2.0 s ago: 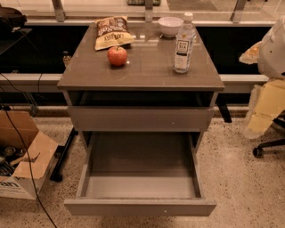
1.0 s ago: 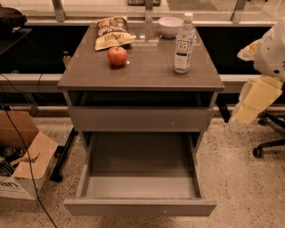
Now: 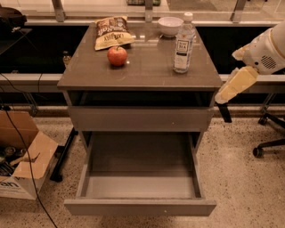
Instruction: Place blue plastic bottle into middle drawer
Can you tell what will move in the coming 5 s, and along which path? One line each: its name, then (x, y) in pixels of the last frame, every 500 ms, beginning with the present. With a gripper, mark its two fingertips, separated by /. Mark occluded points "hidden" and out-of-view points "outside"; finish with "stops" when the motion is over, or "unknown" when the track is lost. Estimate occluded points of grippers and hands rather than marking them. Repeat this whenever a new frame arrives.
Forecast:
clear plastic bottle with white cap: (184, 45) (184, 45) (184, 45) (184, 45) (184, 45) (184, 45) (184, 45) (183, 45) (179, 45) stops
robot gripper with yellow fingers: (218, 100)/(233, 54) (209, 96)/(230, 54) (201, 93)/(226, 53) (193, 82)/(219, 46) (184, 72)/(209, 37) (182, 65)/(206, 35) (180, 59)/(203, 34) (174, 54)/(193, 33) (169, 49)/(183, 35) (168, 47)/(178, 36) (170, 46)/(179, 36)

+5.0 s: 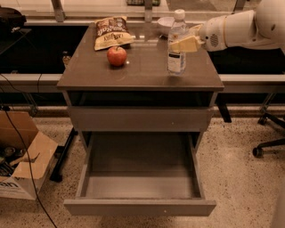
clear plastic bottle with white cap: (178, 45) (176, 56) (172, 73) (169, 88) (167, 102) (165, 116) (167, 134) (166, 136) (164, 142) (161, 151) (159, 155)
robot gripper with yellow fingers: (170, 46)/(179, 36) (168, 60)/(177, 47) (164, 77)/(174, 64) (160, 93)/(170, 79) (159, 106)/(169, 94) (158, 120)/(167, 108) (160, 138)/(169, 126) (159, 140)/(168, 128) (158, 146)/(166, 134) (155, 154)/(163, 143) (152, 158)/(161, 147)

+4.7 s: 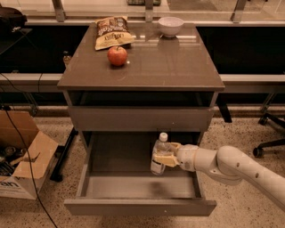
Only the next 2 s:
clear plastic bottle with white cap: (160, 155) (158, 156) (155, 159) (151, 163) (148, 167)
robot gripper with yellow fingers: (154, 158)/(162, 147) (152, 159)/(160, 148) (148, 162)/(156, 151) (145, 167)/(152, 156) (142, 170)/(150, 159)

